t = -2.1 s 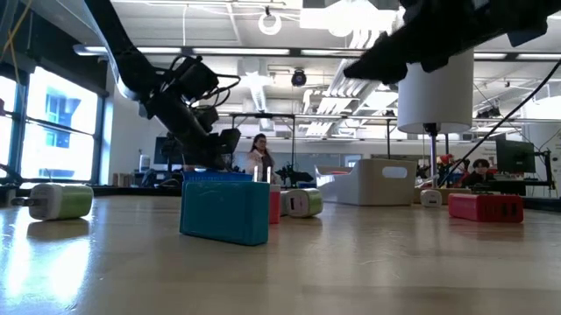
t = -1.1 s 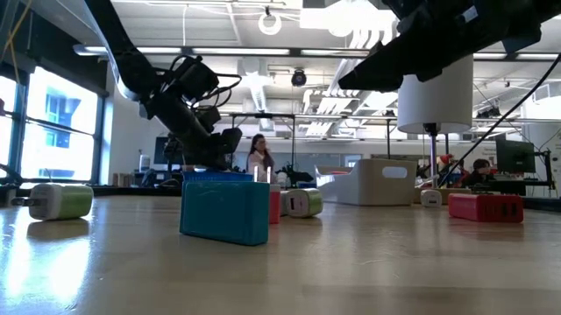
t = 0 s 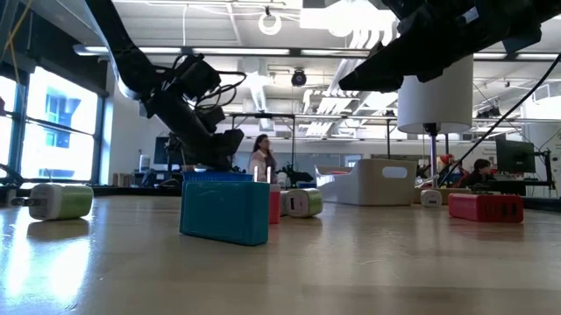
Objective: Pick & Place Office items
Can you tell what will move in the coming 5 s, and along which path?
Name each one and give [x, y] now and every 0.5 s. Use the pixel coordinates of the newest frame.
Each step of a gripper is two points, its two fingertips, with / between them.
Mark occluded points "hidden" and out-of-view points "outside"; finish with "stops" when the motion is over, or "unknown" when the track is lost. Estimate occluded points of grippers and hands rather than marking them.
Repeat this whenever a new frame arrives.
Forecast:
robot's left gripper: [223, 166]/[228, 166] [222, 165]/[232, 166] [230, 154]/[241, 154] [233, 125]/[241, 123] [180, 142]/[177, 140] [131, 152]/[116, 148] [95, 159]/[97, 144] [60, 159]/[77, 141] [52, 167]/[71, 153] [40, 189]/[59, 178] [61, 204]/[81, 196]

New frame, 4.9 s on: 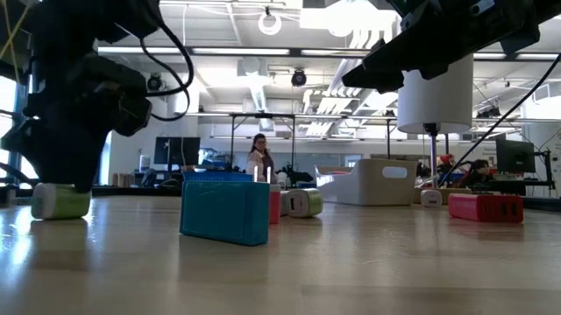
green and white charger: [60, 201] [39, 201] [29, 202] [28, 201] [97, 160] [166, 118] [235, 77] [260, 93] [273, 98] [276, 100] [278, 100]
robot's left gripper: [65, 198]/[84, 189] [35, 217]/[55, 211] [22, 213]/[36, 205] [19, 222]/[26, 219] [28, 229]/[17, 232] [113, 203]/[112, 207] [248, 78]/[250, 84] [268, 94]/[271, 102] [278, 98]/[281, 107] [283, 101]/[287, 108] [285, 101]/[289, 108]
robot's right gripper: [362, 68]/[343, 83] [362, 69]/[344, 84] [362, 69]/[344, 84] [362, 69]/[344, 84] [393, 44]/[363, 70] [367, 39]/[346, 62] [321, 51]/[324, 79] [299, 56]/[304, 81] [292, 65]/[302, 100] [275, 83]/[289, 116] [264, 83]/[277, 113]

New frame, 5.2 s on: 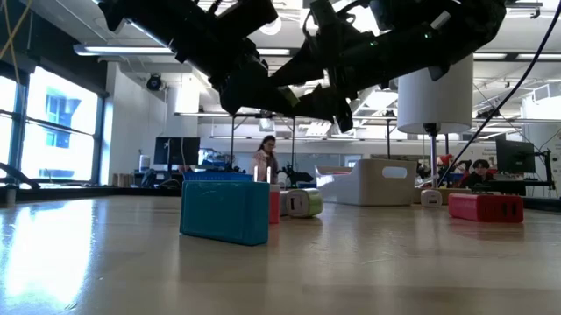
green and white charger: [280, 101] [280, 102] [289, 117] [305, 126] [342, 104] [365, 110] [375, 139] hidden hidden hidden hidden
robot's left gripper: [285, 101]/[289, 108] [284, 98]/[290, 110] [286, 91]/[294, 102] [292, 92]/[300, 99] [291, 116]/[296, 118] [299, 131]/[301, 116] [305, 124]/[307, 108] stops
robot's right gripper: [265, 86]/[276, 110] [269, 96]/[275, 108] [276, 109]/[282, 119] [290, 126]/[297, 133] [330, 102]/[337, 105] [359, 107]/[367, 107] [366, 139]/[373, 139] [359, 171]/[367, 170] [361, 177]/[370, 176] [355, 179]/[364, 179] [350, 177]/[366, 178]

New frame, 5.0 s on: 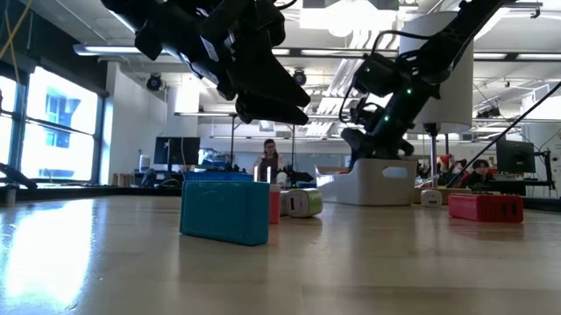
robot's left gripper: [304, 123]/[305, 106] [301, 127]/[302, 111] [297, 132]/[298, 117] [297, 131]/[297, 116] [297, 132]/[296, 116] [294, 135]/[293, 120] [290, 139]/[289, 125] [290, 139]/[289, 125] [289, 140]/[288, 126] [288, 142]/[287, 128] [286, 143]/[285, 130]
robot's right gripper: [350, 177]/[366, 178] [342, 152]/[357, 154] [334, 102]/[346, 110] [340, 85]/[345, 95] [396, 123]/[398, 134] [403, 119]/[407, 136] [395, 114]/[399, 131] [388, 110]/[394, 128] [384, 106]/[393, 131] [402, 88]/[415, 134] [465, 105]/[504, 147]

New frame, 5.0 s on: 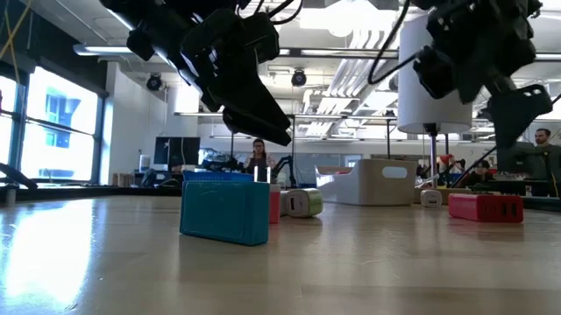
red multi-port charger: [486, 207] [486, 207] [486, 207] [486, 207] [486, 207] [486, 207] [486, 207] [486, 207] [490, 208] [494, 208] [479, 185]
robot's left gripper: [286, 143]/[285, 130] [284, 145]/[282, 132] [282, 147]/[279, 134] [281, 148]/[278, 135] [281, 148]/[278, 135] [279, 150]/[275, 138] stops
robot's right gripper: [465, 105]/[504, 147] [472, 138]/[521, 161] [452, 143]/[489, 162] [462, 180]/[510, 188] [454, 201]/[502, 204] [457, 209]/[503, 211] [453, 208]/[495, 209] [461, 210]/[505, 211] [475, 236]/[508, 230] [476, 230]/[495, 227] [456, 196]/[470, 197]

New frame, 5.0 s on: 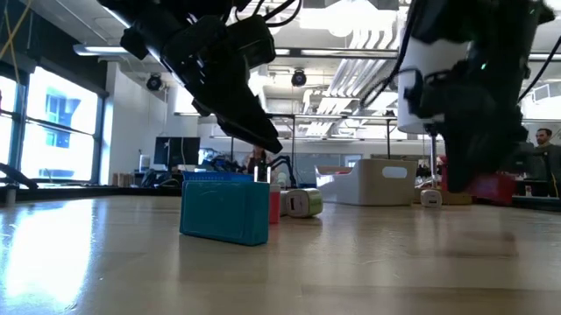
red multi-port charger: [479, 185] [396, 117] [390, 69] [383, 20] hidden hidden hidden hidden hidden hidden hidden
robot's left gripper: [277, 151]/[273, 140] [312, 112]/[314, 84] [333, 59]/[328, 22] [344, 40]/[326, 2] [345, 29]/outside outside outside outside outside outside outside
robot's right gripper: [456, 196]/[470, 197] [376, 118]/[387, 122] [379, 1]/[388, 4] outside outside outside outside outside outside outside outside

